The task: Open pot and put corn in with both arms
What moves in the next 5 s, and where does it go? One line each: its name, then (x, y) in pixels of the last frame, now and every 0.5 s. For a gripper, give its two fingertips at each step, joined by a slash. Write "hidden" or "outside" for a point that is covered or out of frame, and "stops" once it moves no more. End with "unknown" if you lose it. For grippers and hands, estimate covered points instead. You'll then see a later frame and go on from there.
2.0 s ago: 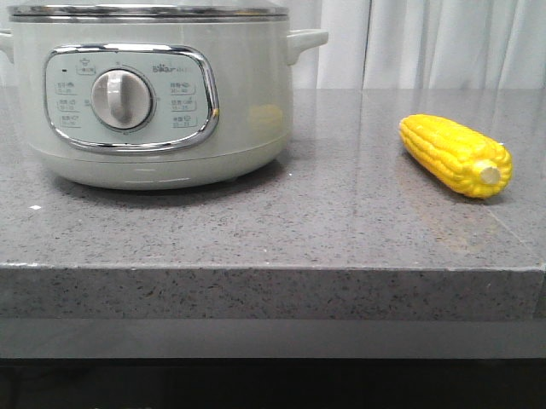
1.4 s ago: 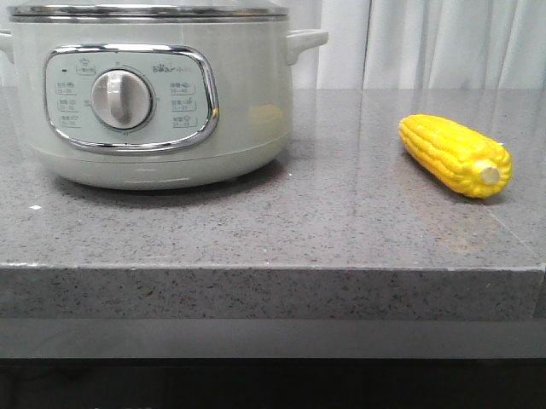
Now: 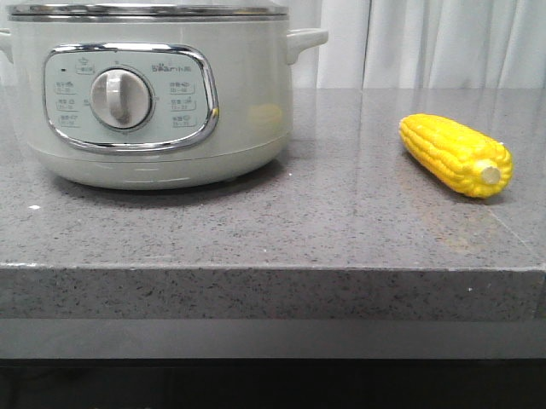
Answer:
yellow corn cob: (456, 155) (456, 155) (456, 155) (456, 155) (456, 155) (456, 155) (456, 155) (456, 155) (456, 155) (459, 155) (458, 124)
robot's right gripper: outside outside outside outside outside outside outside outside outside (475, 96)/(533, 105) (449, 135)/(488, 142)

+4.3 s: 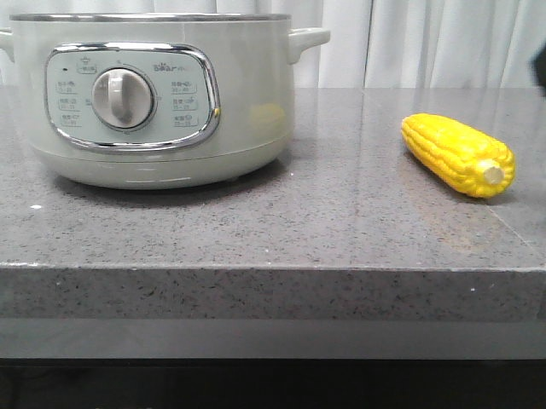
yellow corn cob: (456, 155) (462, 155) (452, 84) (266, 38) (154, 10) hidden hidden hidden hidden hidden hidden
robot's right gripper: outside (445, 132)/(496, 142) (436, 68)/(473, 75) outside (169, 33)/(212, 41) (182, 13)/(220, 22) outside outside outside outside outside

